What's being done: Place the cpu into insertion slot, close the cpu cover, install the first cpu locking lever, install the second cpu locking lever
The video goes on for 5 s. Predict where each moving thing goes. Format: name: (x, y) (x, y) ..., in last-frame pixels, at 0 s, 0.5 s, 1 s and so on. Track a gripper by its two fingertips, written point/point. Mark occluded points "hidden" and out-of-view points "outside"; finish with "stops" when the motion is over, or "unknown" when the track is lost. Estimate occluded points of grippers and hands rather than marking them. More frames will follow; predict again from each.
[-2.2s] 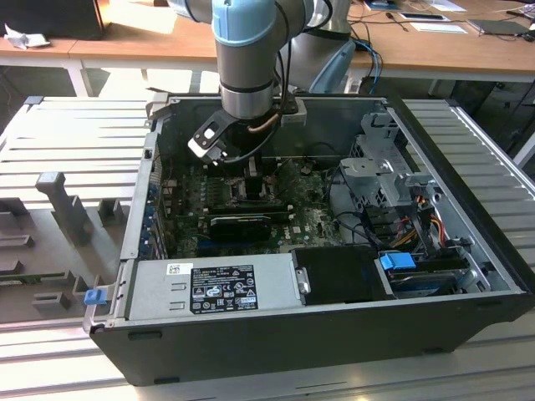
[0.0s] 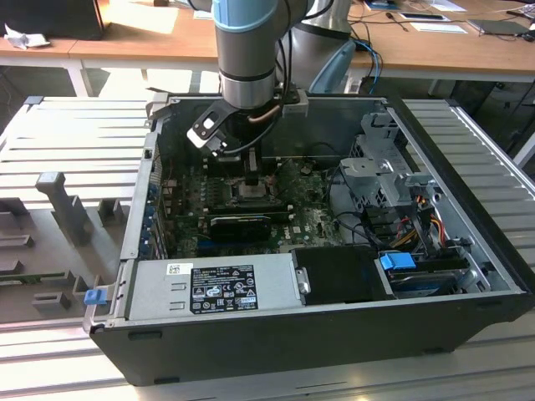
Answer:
gripper: (252, 185)/(252, 185) (252, 184)/(252, 184) (254, 184)/(254, 184) (255, 180)/(255, 180) (257, 177)/(257, 177) (257, 176)/(257, 176) (257, 175)/(257, 175) (257, 174)/(257, 173) (257, 167)/(257, 167) stops

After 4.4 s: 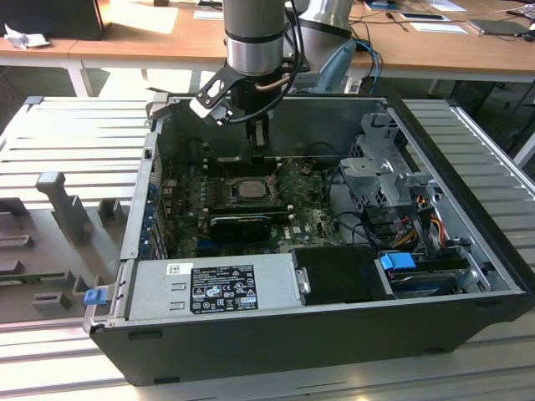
gripper: (258, 165)/(257, 165) (258, 164)/(258, 164) (258, 163)/(258, 162) (259, 161)/(259, 161) (260, 158)/(260, 158) (261, 155)/(261, 155) (261, 152)/(261, 152) (266, 151)/(266, 151) (271, 151)/(271, 150) (277, 151)/(277, 150) (281, 151)/(281, 150)

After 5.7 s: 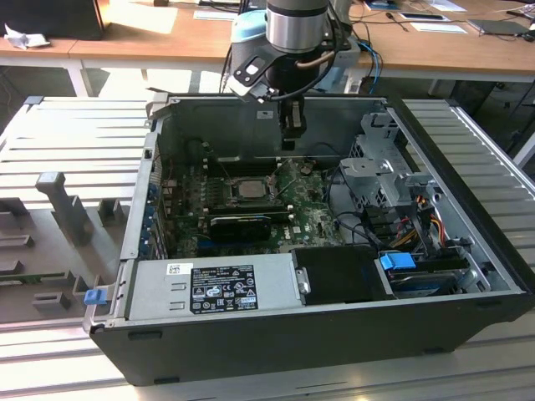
gripper: (287, 151)/(287, 150) (296, 150)/(296, 150) (297, 152)/(297, 152) (296, 157)/(296, 157) (297, 160)/(297, 160) (302, 161)/(302, 161) (306, 162)/(306, 162) (306, 169)/(306, 168) (303, 173)/(303, 173) (297, 173)/(297, 173) (290, 173)/(290, 173)

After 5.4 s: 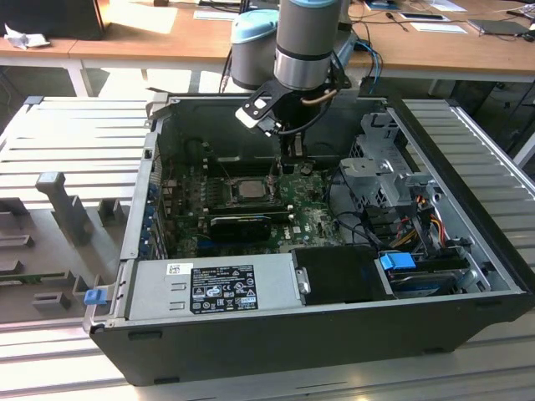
metal CPU socket cover: (274, 175) (271, 175) (260, 183) (252, 189) stops
gripper: (287, 173)/(287, 173) (283, 174)/(283, 173) (279, 175)/(279, 175) (275, 177)/(275, 177) (274, 179)/(274, 179) (264, 180)/(264, 180) (261, 181)/(261, 180) (258, 181)/(258, 180) (255, 181)/(255, 180) (254, 180)/(254, 180) (254, 175)/(254, 175)

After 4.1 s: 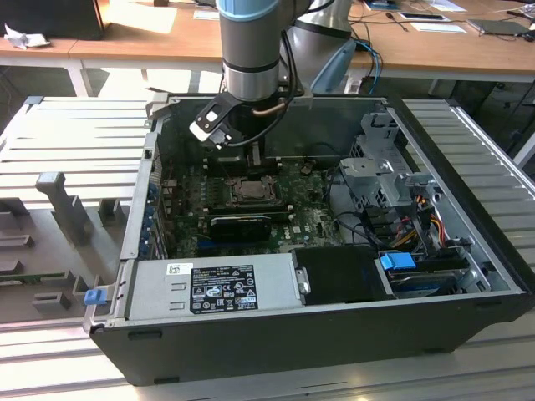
gripper: (254, 181)/(254, 180) (254, 179)/(254, 179) (254, 174)/(254, 173) (255, 169)/(254, 168) (255, 164)/(255, 164) stops

